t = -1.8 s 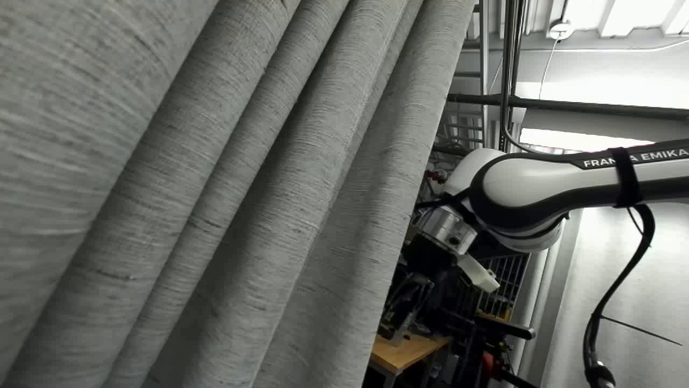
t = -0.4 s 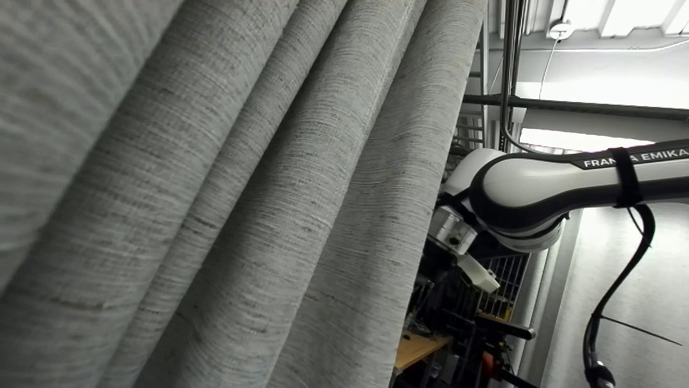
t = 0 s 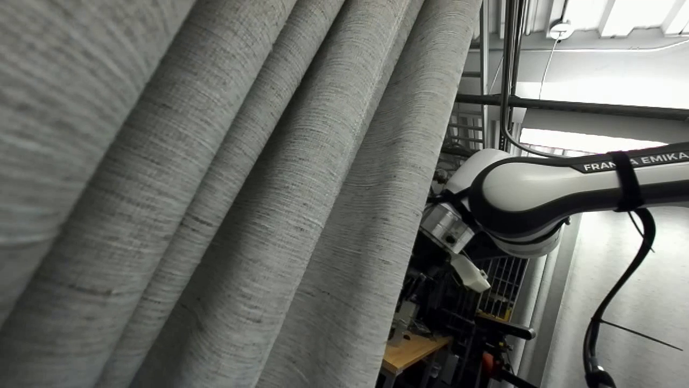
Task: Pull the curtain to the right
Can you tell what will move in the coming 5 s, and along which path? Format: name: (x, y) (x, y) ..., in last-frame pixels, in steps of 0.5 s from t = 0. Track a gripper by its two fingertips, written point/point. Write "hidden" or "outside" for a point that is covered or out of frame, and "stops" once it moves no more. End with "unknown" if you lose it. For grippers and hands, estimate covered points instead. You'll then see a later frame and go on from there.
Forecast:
gray curtain: (215, 186) (210, 185) (208, 185) (213, 186) (217, 186) (219, 186) (214, 186) (205, 184) (199, 183) stops
gripper: (382, 311)/(361, 310) (364, 313)/(350, 310) (352, 310)/(348, 309) (337, 293)/(345, 298) (326, 279)/(344, 287) (327, 292)/(353, 301) (327, 247)/(353, 248) (316, 160)/(339, 152) (294, 141)/(303, 135) (292, 139)/(292, 138) (296, 145)/(296, 145)

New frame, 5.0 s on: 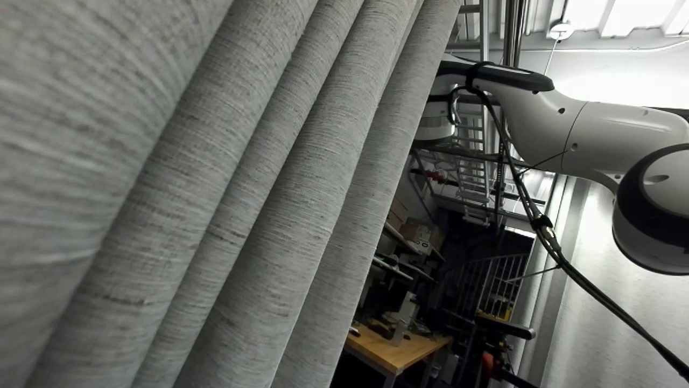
gray curtain: (199, 183) (194, 182) (200, 182) (225, 186) (241, 189) (230, 187) (228, 186) (226, 185) (226, 186) (224, 186) (218, 184)
gripper: (296, 145)/(296, 145) (336, 170)/(336, 170) (392, 196)/(391, 196) (438, 231)/(438, 230) (468, 244)/(468, 244) (435, 238)/(435, 238) (432, 235)/(431, 235) (431, 235)/(431, 235) (432, 234)/(432, 233) (437, 233)/(426, 226) (429, 215)/(411, 201)

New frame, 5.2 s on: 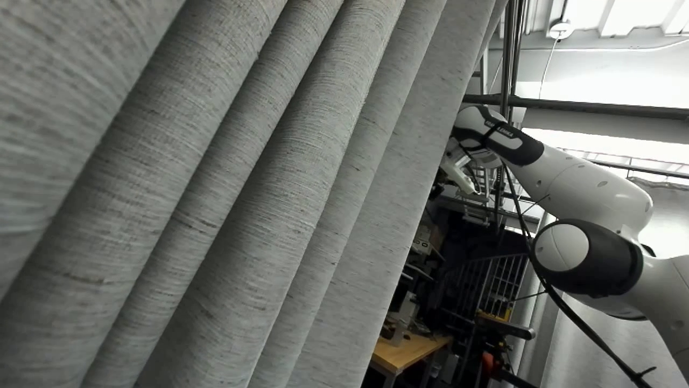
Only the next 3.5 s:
gray curtain: (215, 183) (217, 185) (211, 184) (204, 181) (198, 180) (206, 180) stops
gripper: (415, 204)/(398, 189) (376, 195)/(360, 178) (361, 200)/(347, 184) (358, 204)/(343, 188) (345, 210)/(325, 195) (353, 212)/(333, 197) (354, 212)/(334, 197) (366, 211)/(347, 196)

